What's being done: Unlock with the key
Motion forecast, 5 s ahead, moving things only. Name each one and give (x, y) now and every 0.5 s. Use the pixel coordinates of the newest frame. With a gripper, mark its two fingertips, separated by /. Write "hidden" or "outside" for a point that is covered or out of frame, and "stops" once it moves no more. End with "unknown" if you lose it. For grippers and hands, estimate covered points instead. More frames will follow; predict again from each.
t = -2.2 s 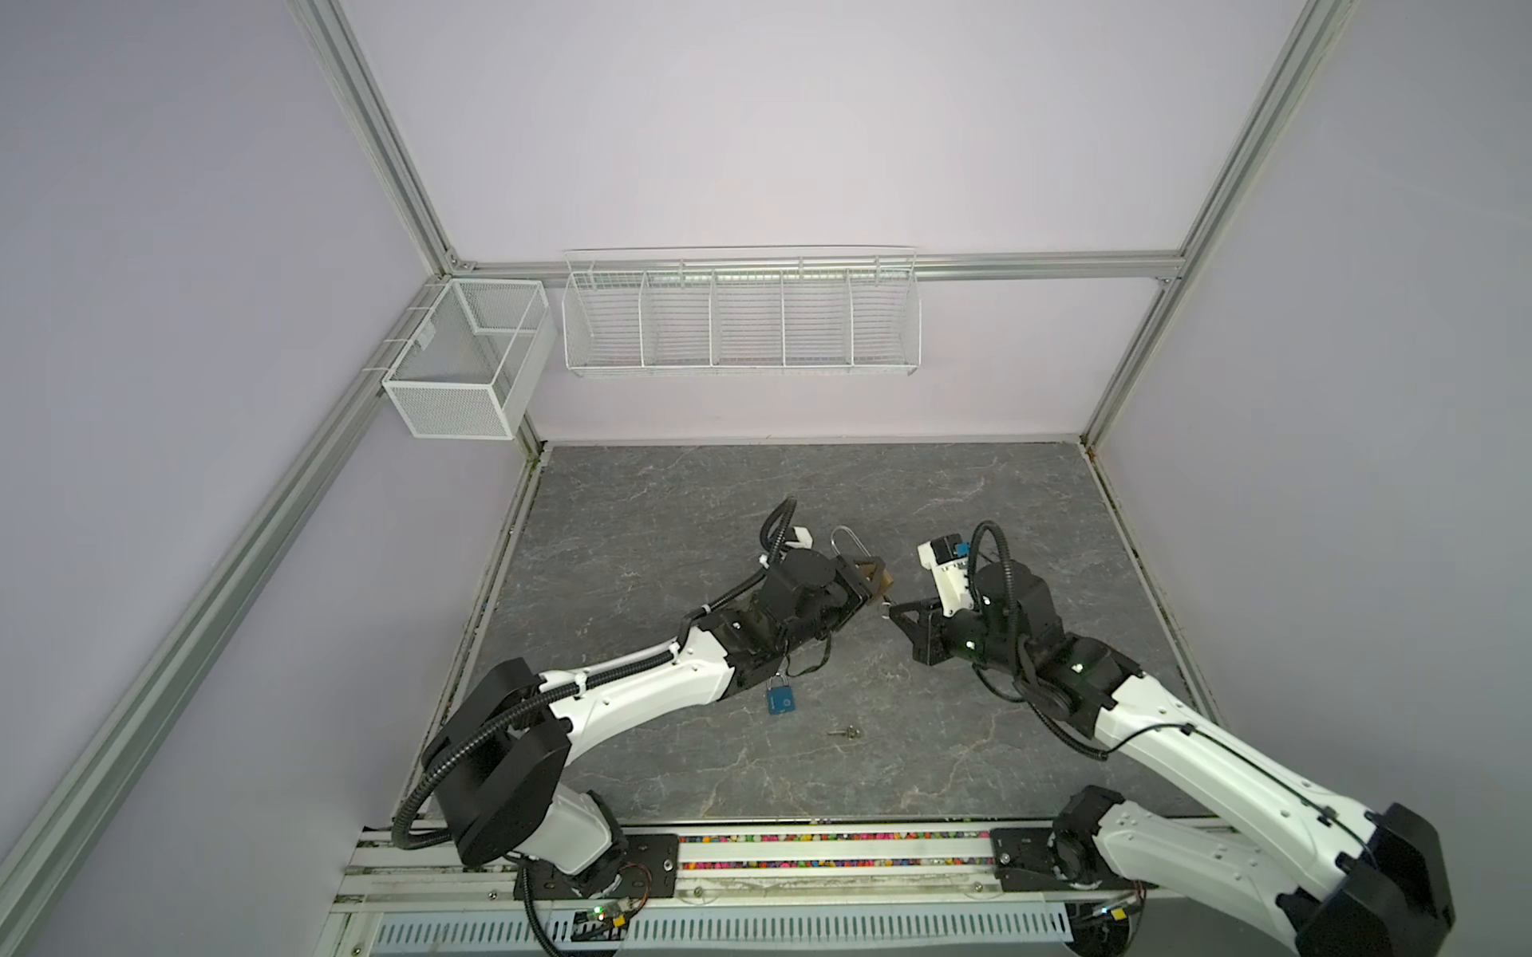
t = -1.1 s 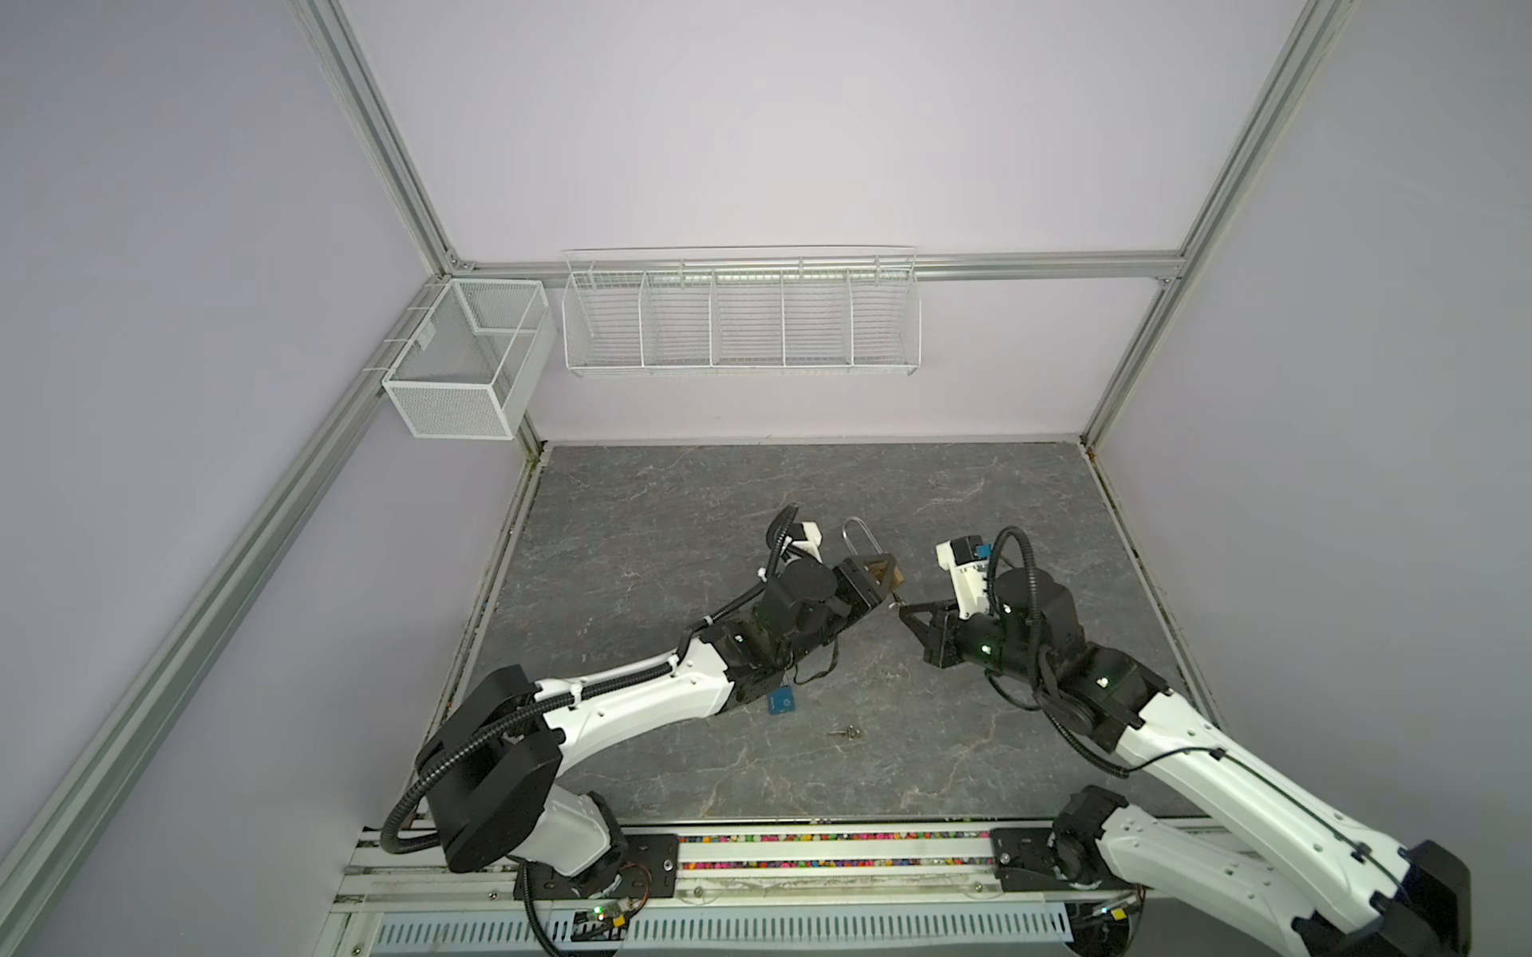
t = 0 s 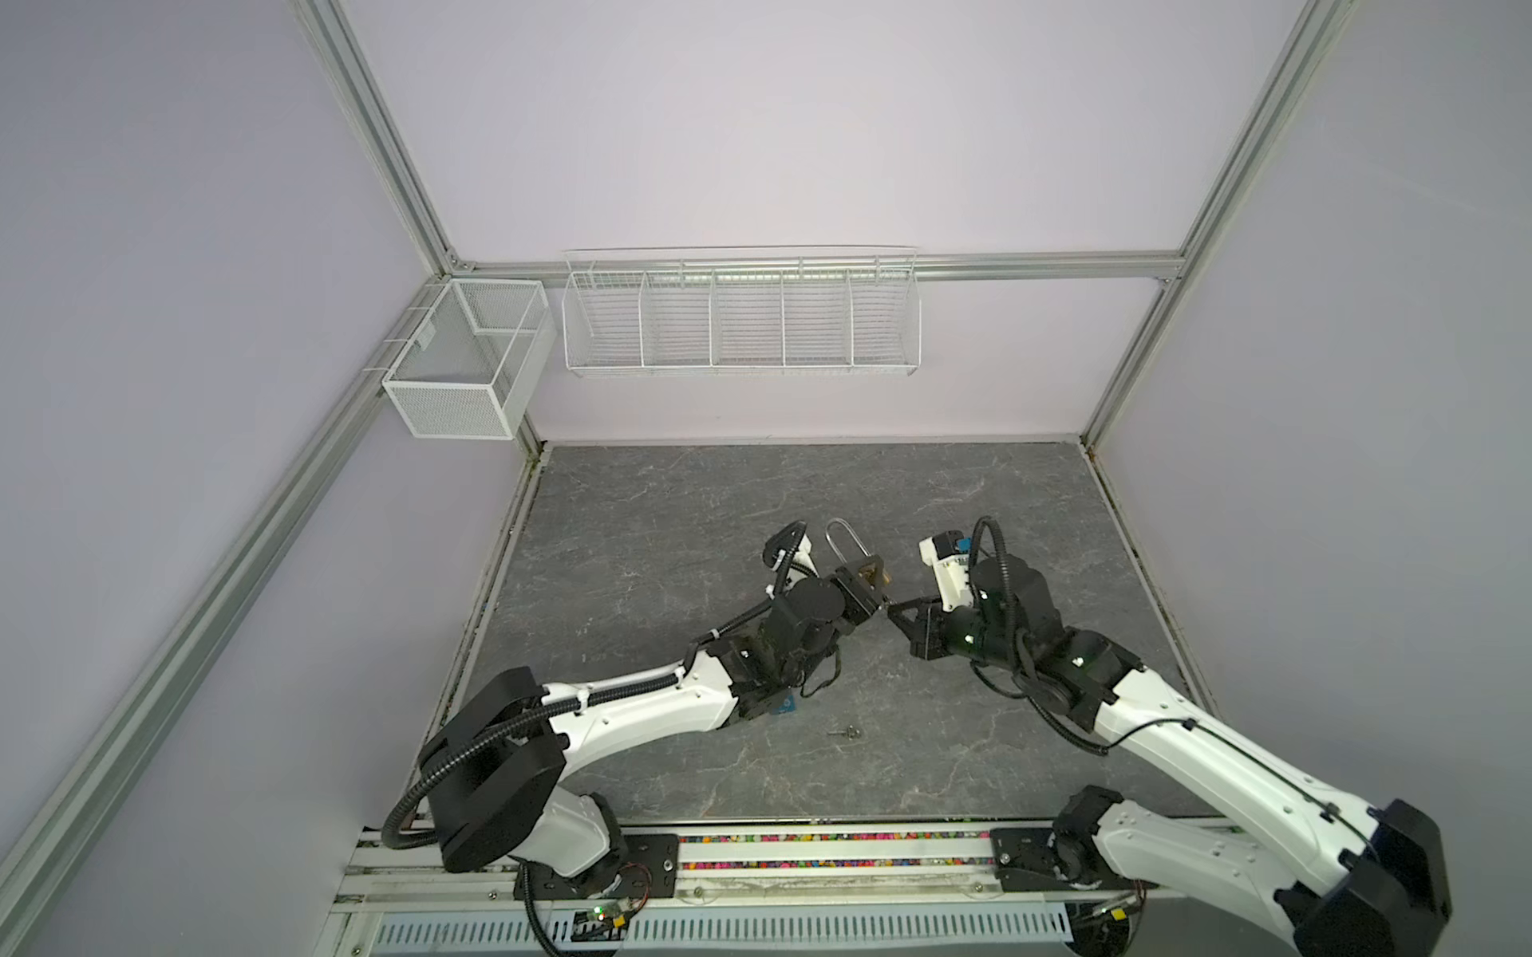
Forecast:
robot's right gripper: (890, 610)/(892, 609) (892, 602)/(894, 601) (893, 604)/(894, 603) (891, 607)/(910, 600) (901, 621)/(929, 609) (897, 610)/(922, 599) (899, 608)/(922, 599) (892, 600)/(908, 592) stops

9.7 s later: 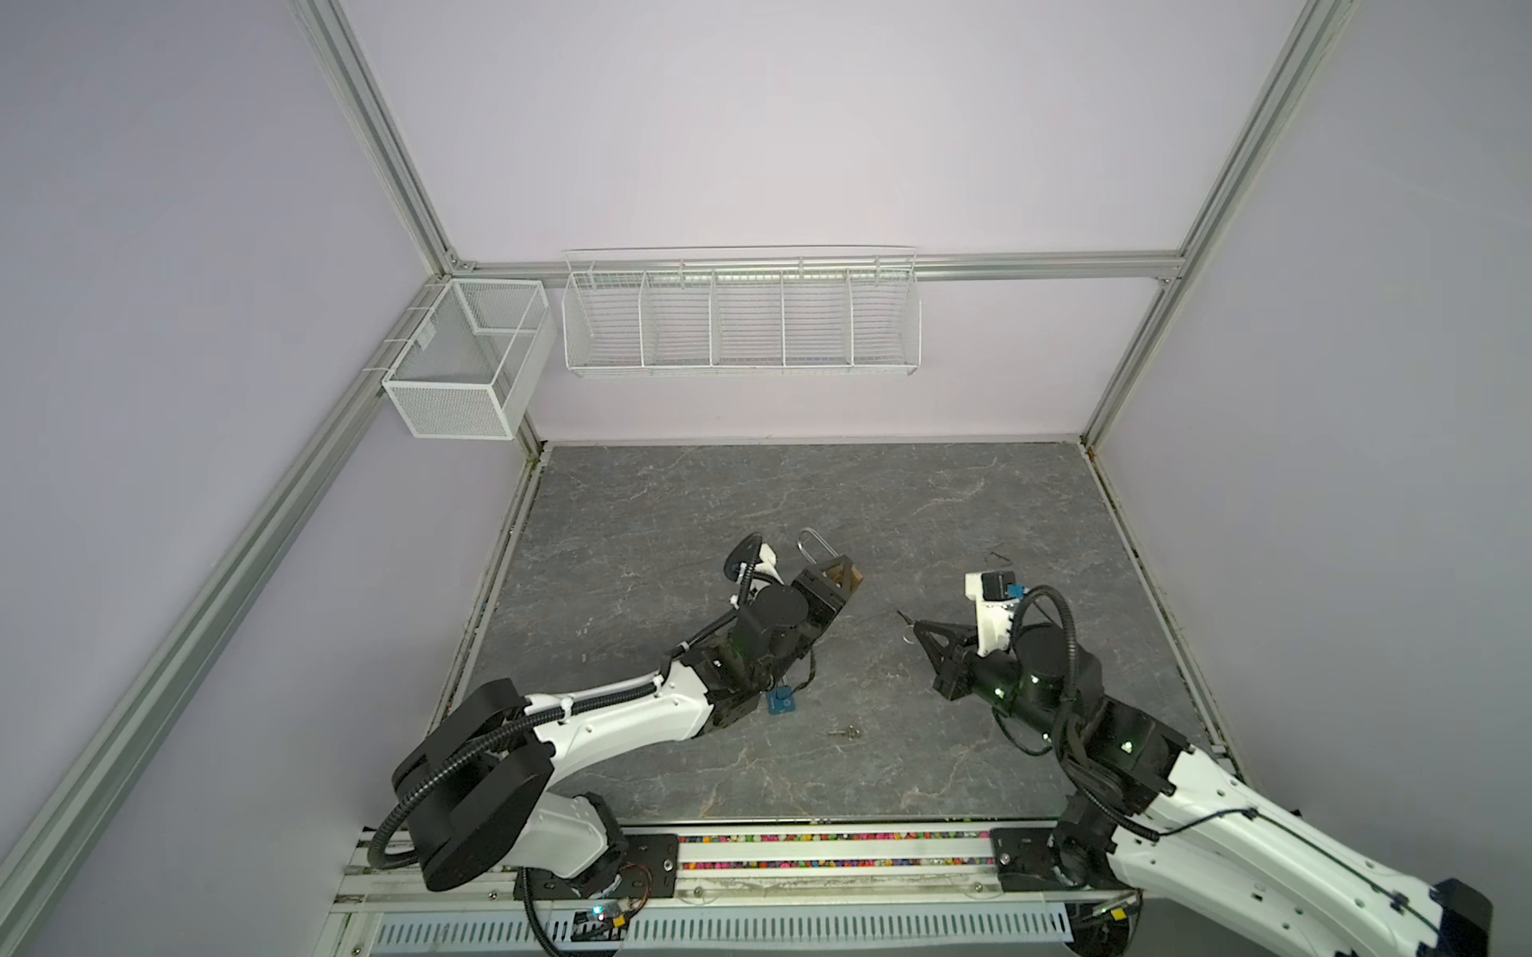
brass padlock with long shackle: (835, 567) (847, 596) (814, 607) (812, 608) (810, 606) stops
small silver key with ring: (907, 622) (898, 622) (871, 633) (852, 632) (841, 635) stops
robot's left gripper: (831, 583)/(845, 564) (845, 611)/(856, 589) (814, 621)/(821, 595) stops
robot's right gripper: (915, 626)/(917, 625) (906, 627)/(907, 627) (878, 639)/(880, 638) (856, 632)/(858, 631) (848, 638)/(850, 637) (846, 636)/(848, 635) (853, 634)/(855, 633) (843, 638)/(845, 638) (841, 636)/(843, 635) (842, 629)/(844, 628) (849, 624)/(851, 623)

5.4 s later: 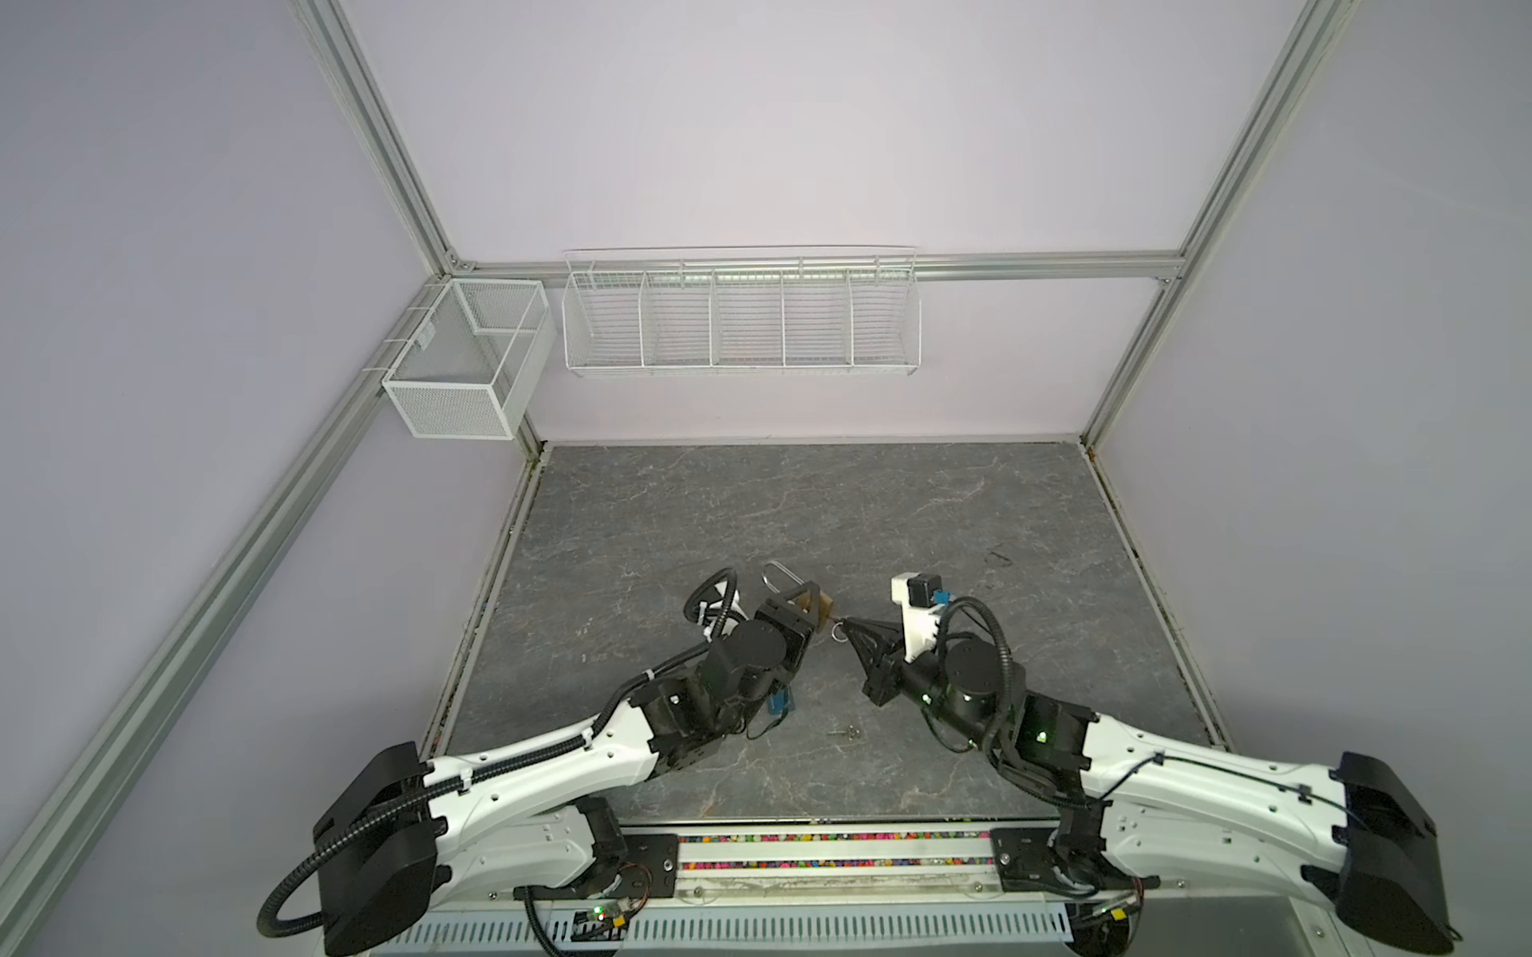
brass padlock with long shackle: (804, 596) (805, 594) (807, 591) (805, 586) (803, 580) (801, 573) (801, 564) (804, 555) (804, 548) hidden hidden
small silver key with ring: (838, 627) (837, 626) (836, 625) (834, 619) (832, 613) (829, 605) (828, 597) (831, 586) (830, 579) (837, 565) hidden
robot's left gripper: (804, 614)/(813, 590) (809, 611)/(816, 587) (808, 611)/(815, 587) (802, 604)/(811, 580) (806, 600)/(815, 576) (803, 594)/(810, 570) (804, 583)/(810, 560) (807, 574)/(814, 551) (810, 569)/(815, 545) (818, 567)/(823, 544) (846, 571)/(846, 570)
robot's right gripper: (845, 623)/(847, 622) (846, 628)/(848, 627) (845, 625)/(847, 624) (837, 618)/(839, 617) (840, 611)/(842, 611) (833, 605)/(836, 604) (835, 594)/(838, 593) (832, 588)/(835, 587) (836, 578)/(838, 577) (831, 569)/(833, 568) (853, 553)/(855, 552)

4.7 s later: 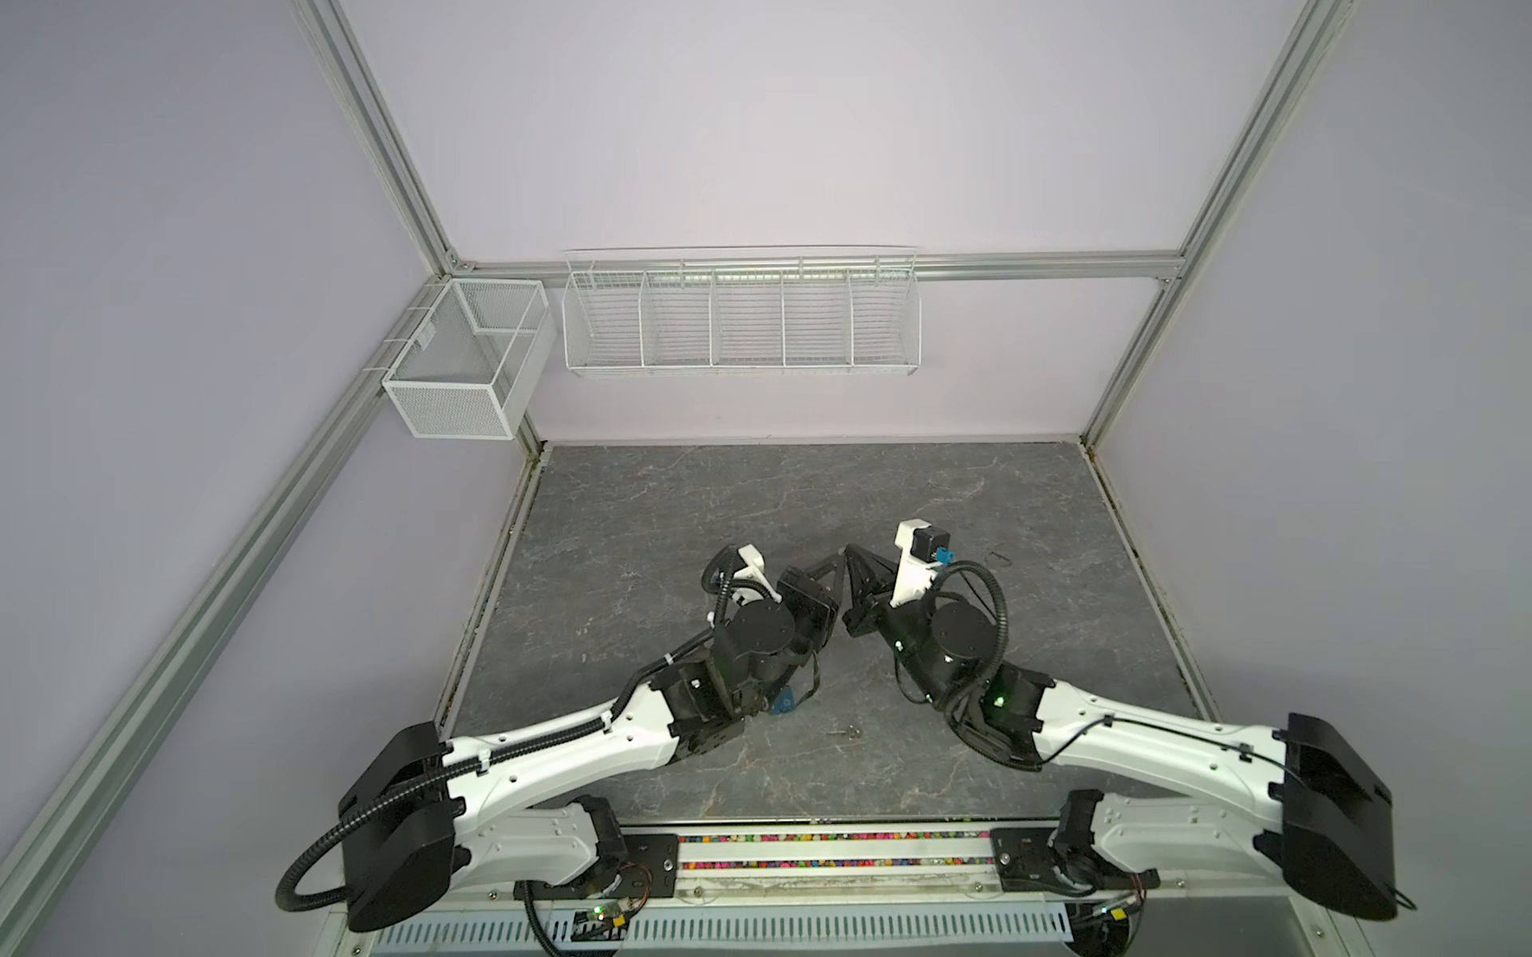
small silver key with ring: (845, 553) hidden hidden hidden (836, 607) (836, 621) (831, 624) (838, 617) (859, 575) stops
robot's left gripper: (842, 561)/(843, 560) (811, 577)/(812, 576) (773, 594)/(774, 593) (812, 597)/(814, 596) (828, 608)/(829, 608) (829, 616)/(830, 616) (829, 616)/(830, 616) (800, 614)/(840, 604) (797, 614)/(835, 655) (819, 594)/(836, 614) (830, 578)/(840, 590)
robot's right gripper: (845, 549)/(847, 549) (870, 583)/(873, 583) (883, 602)/(885, 601) (848, 642)/(872, 628) (845, 631)/(862, 609) (834, 633)/(845, 616) (830, 627)/(831, 625) (835, 622)/(836, 620) (863, 579)/(863, 578) stops

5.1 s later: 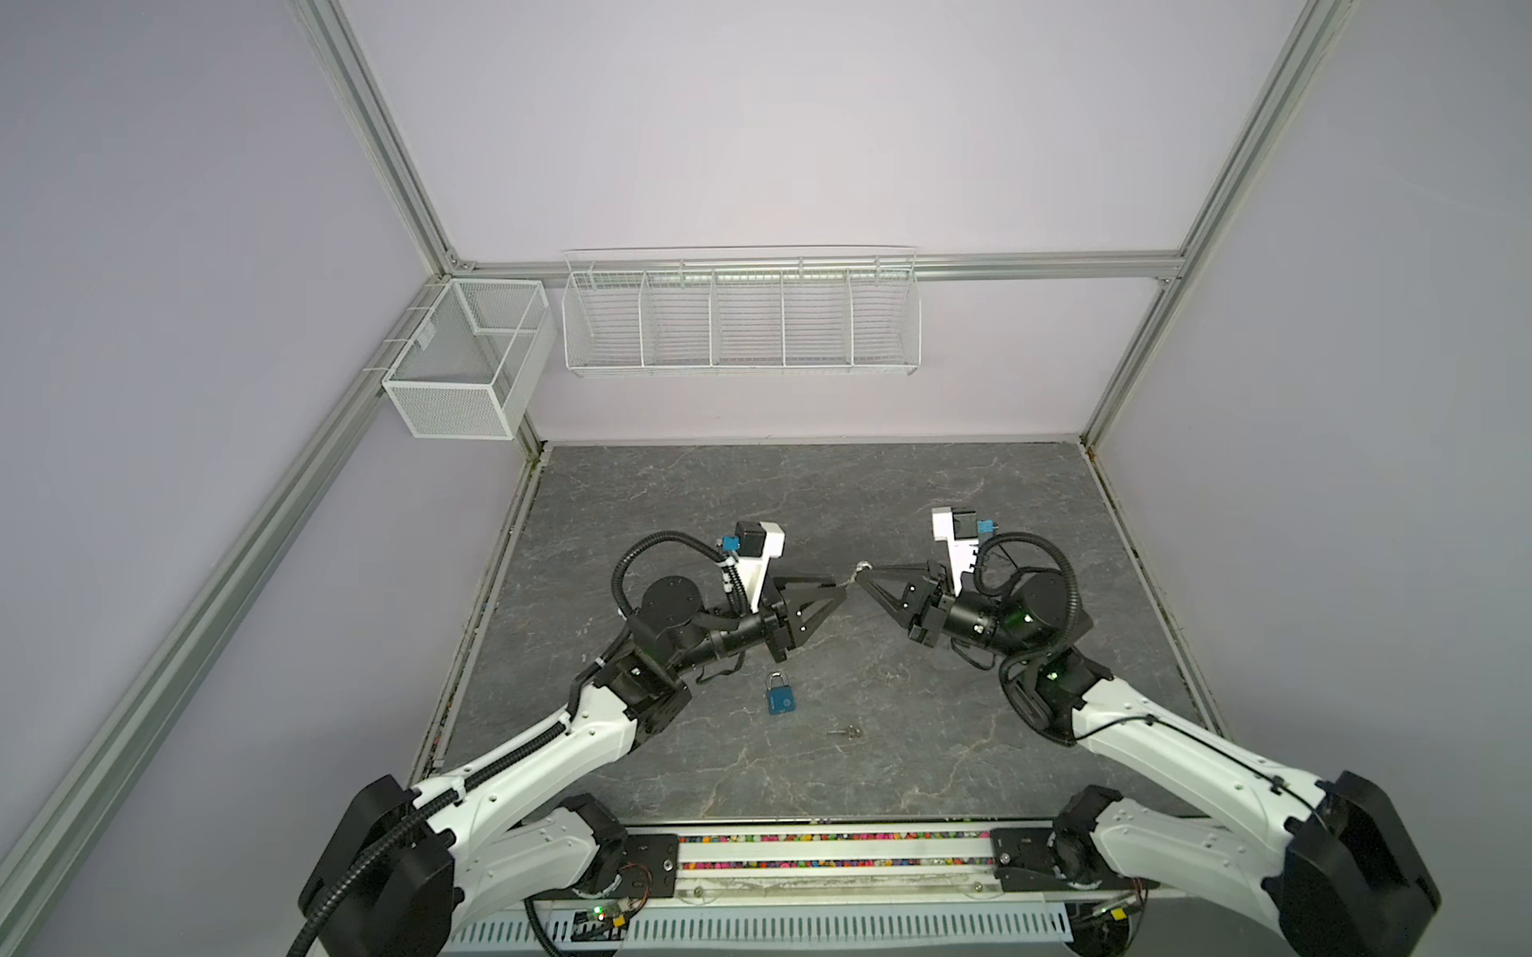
small silver key with ring: (859, 569) (862, 569) (859, 567) (859, 565) (838, 553) (843, 617) (856, 617) (866, 618) (862, 619) (871, 612) (905, 587)
robot's left gripper: (833, 581)/(842, 592) (844, 575)/(849, 582) (846, 582)/(849, 586) (846, 580)/(847, 581) (827, 563)/(829, 564) (830, 625)/(831, 627) (848, 625)/(849, 626) (852, 622)/(852, 623) (852, 624)/(852, 625) (852, 621)/(853, 625) (776, 574)/(824, 612)
robot's right gripper: (857, 574)/(857, 573) (856, 575)/(856, 574) (857, 570)/(857, 569) (857, 569)/(858, 565) (879, 613)/(897, 590) (882, 597)/(896, 601) (876, 604)/(883, 611) (874, 606)/(878, 611) (870, 611)/(872, 613) (872, 611)/(872, 612) (908, 578)/(909, 579)

